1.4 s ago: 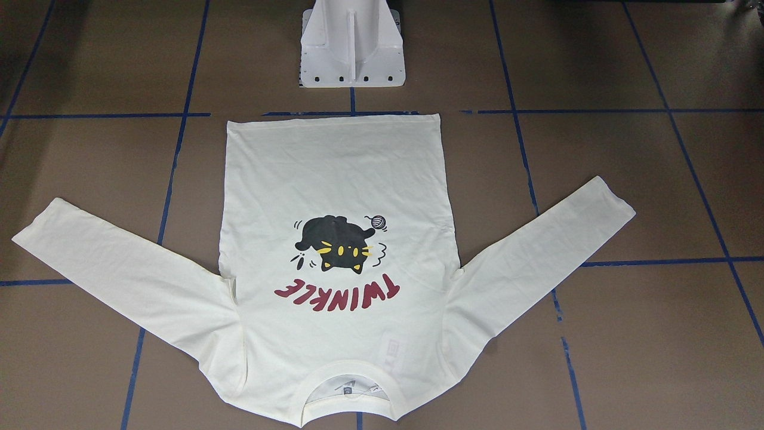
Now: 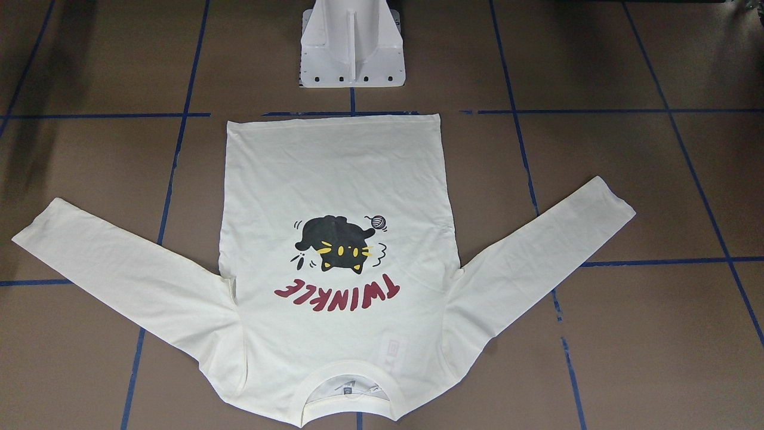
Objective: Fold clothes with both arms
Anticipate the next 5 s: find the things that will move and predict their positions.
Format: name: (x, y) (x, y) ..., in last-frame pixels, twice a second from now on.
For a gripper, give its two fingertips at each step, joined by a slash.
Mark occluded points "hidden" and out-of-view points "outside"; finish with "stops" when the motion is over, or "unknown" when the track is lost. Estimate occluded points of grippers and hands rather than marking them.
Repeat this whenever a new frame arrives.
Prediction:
white long-sleeve cat-print shirt: (334, 271) (334, 271) (334, 271) (334, 271) (335, 271) (335, 271) (344, 271) (355, 271) (364, 271) stops
robot's right gripper: outside (41, 218)/outside (59, 218)/(17, 219) (57, 219)/(16, 220) (51, 222)/(29, 222) (46, 225)/(45, 225) (78, 228)/(77, 228) (172, 249)/(171, 249) (334, 276)/(333, 277) (441, 261)/(440, 261) (471, 248)/(462, 251)

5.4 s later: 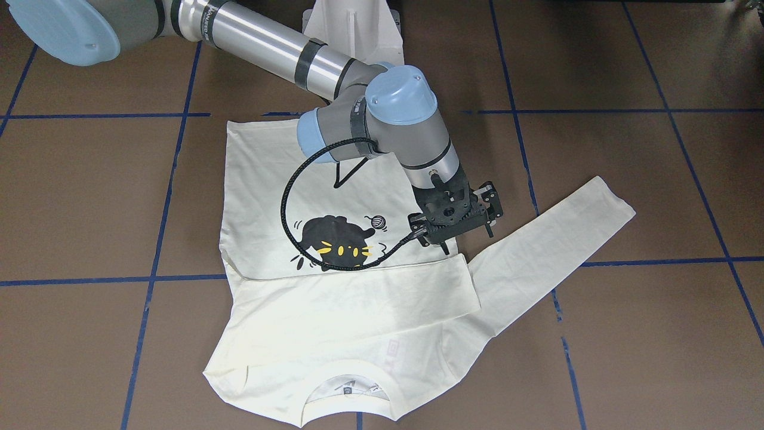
robot's left gripper: outside outside/(723, 187) (687, 178)/(653, 183) (638, 181)/(607, 191) (638, 195)/(607, 206) (633, 203)/(605, 213) (629, 204)/(605, 212) (623, 206)/(610, 211) (618, 206)/(611, 209) (597, 202)/(597, 202) (564, 233)/(564, 234)
robot's right gripper: (489, 237)/(452, 252) (421, 246)/(372, 256) (283, 258)/(230, 268) (160, 259)/(103, 272) (133, 247)/(79, 260) (132, 246)/(77, 259) (130, 246)/(75, 259) (130, 246)/(75, 260) (130, 246)/(75, 260) (122, 244)/(67, 256) (84, 223)/(30, 232)

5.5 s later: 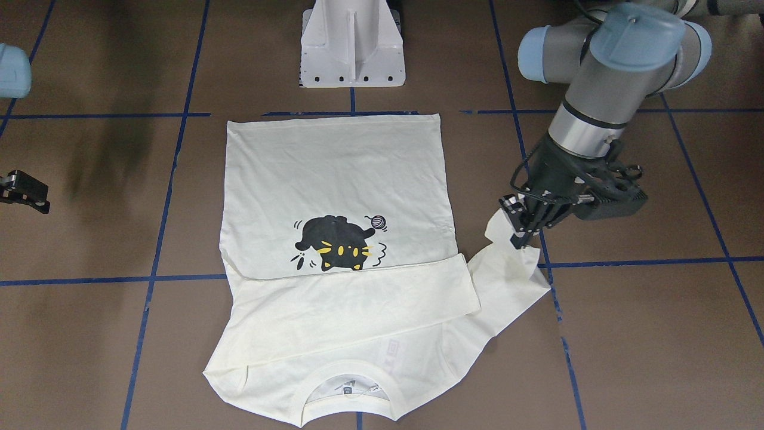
robot's left gripper: (516, 248)/(515, 248) (379, 245)/(378, 245) (304, 266)/(303, 266) (258, 283)/(257, 283) (241, 274)/(221, 276) (268, 263)/(218, 266) (357, 224)/(312, 227) (434, 174)/(391, 171) (449, 156)/(406, 152) stops
robot's right gripper: (48, 209)/outside (37, 208)/outside (36, 208)/outside (38, 209)/outside (38, 209)/outside (50, 204)/outside (134, 197)/(89, 200) (235, 162)/(197, 163) (261, 136)/(226, 136) (254, 133)/(221, 132) (246, 132)/(223, 131)

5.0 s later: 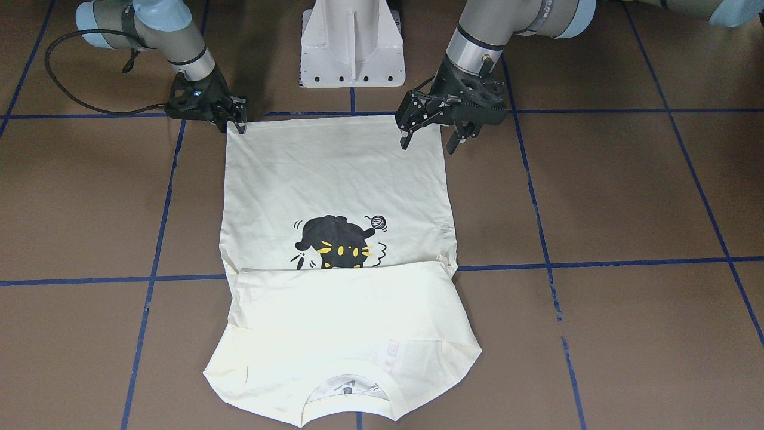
white long-sleeve cat-print shirt: (341, 271) (341, 271) (341, 270) (341, 269) (341, 269) (341, 269) (341, 268) (341, 268) (341, 268) (341, 268) (345, 242)
robot's left gripper: (446, 154)/(403, 148) (446, 154)/(403, 149) (455, 149)/(417, 149) (444, 124)/(411, 129) (451, 124)/(420, 131) (449, 124)/(423, 130) (443, 126)/(426, 129) (438, 125)/(429, 127) (436, 123)/(428, 125) (433, 122)/(430, 123) (431, 104)/(431, 105)
robot's right gripper: (245, 132)/(224, 131) (238, 126)/(237, 126) (235, 116)/(234, 116) (236, 113)/(235, 113) (238, 112)/(237, 112) (238, 112)/(237, 112) (234, 111)/(233, 111) stops

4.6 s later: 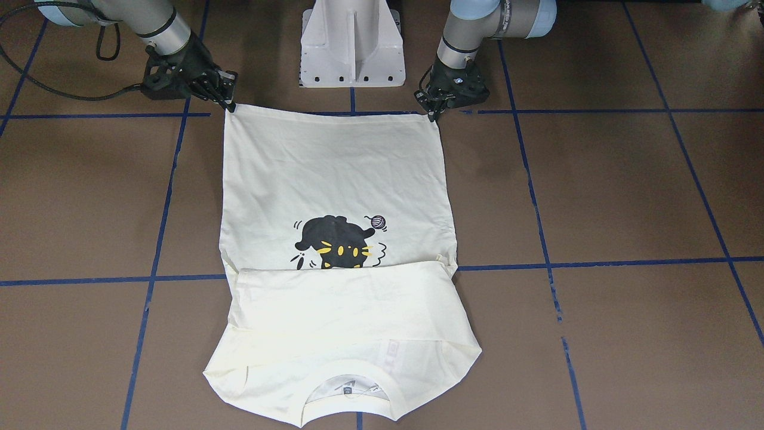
white long-sleeve cat-print shirt: (341, 268) (346, 233) (350, 200) (352, 197) (354, 194) (356, 193) (356, 214) (358, 225) (359, 235) stops
robot's left gripper: (431, 121)/(431, 121) (431, 93)/(431, 93) (432, 33)/(431, 33) (435, 15)/(434, 15) (446, 38)/(445, 38) (469, 78)/(468, 78) (478, 115)/(478, 115) (490, 178)/(489, 178) (493, 238)/(492, 238) (501, 253)/(500, 253) (485, 263)/(484, 263)
robot's right gripper: (234, 110)/(233, 110) (234, 102)/(233, 102) (237, 57)/(236, 57) (243, 41)/(242, 41) (241, 64)/(240, 64) (234, 111)/(233, 112) (222, 160)/(220, 161) (232, 224)/(231, 224) (237, 270)/(236, 270) (239, 291)/(238, 291) (242, 292)/(240, 292)

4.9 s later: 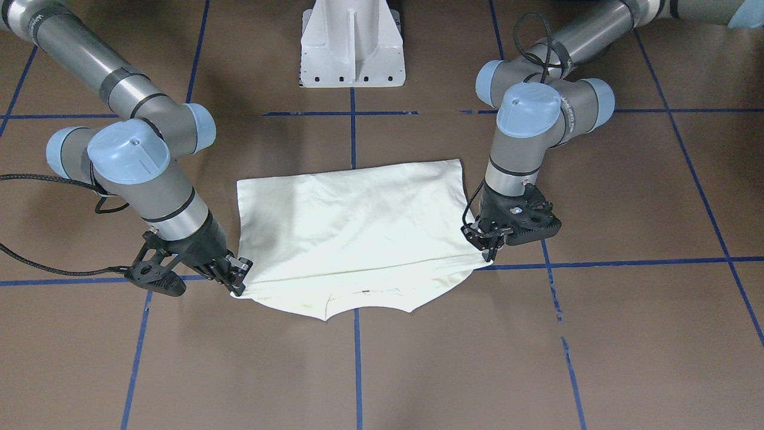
white long-sleeve cat-print shirt: (358, 237) (358, 237) (357, 237) (357, 238) (356, 237) (356, 237) (339, 219) (307, 187) (296, 176) stops
robot's left gripper: (488, 260)/(487, 261) (488, 269)/(485, 270) (528, 262)/(487, 272) (539, 241)/(493, 250) (540, 239)/(493, 248) (538, 238)/(492, 247) (537, 237)/(491, 245) (528, 231)/(482, 238) (498, 203)/(456, 211) (436, 145)/(405, 156) (421, 143)/(396, 153)
robot's right gripper: (241, 292)/(240, 292) (247, 290)/(238, 288) (266, 269)/(228, 264) (268, 203)/(231, 203) (263, 189)/(228, 189) (254, 189)/(240, 189) (240, 158)/(239, 158) (228, 100)/(227, 100) (236, 85)/(218, 89) (243, 96)/(207, 106) (241, 103)/(205, 112)

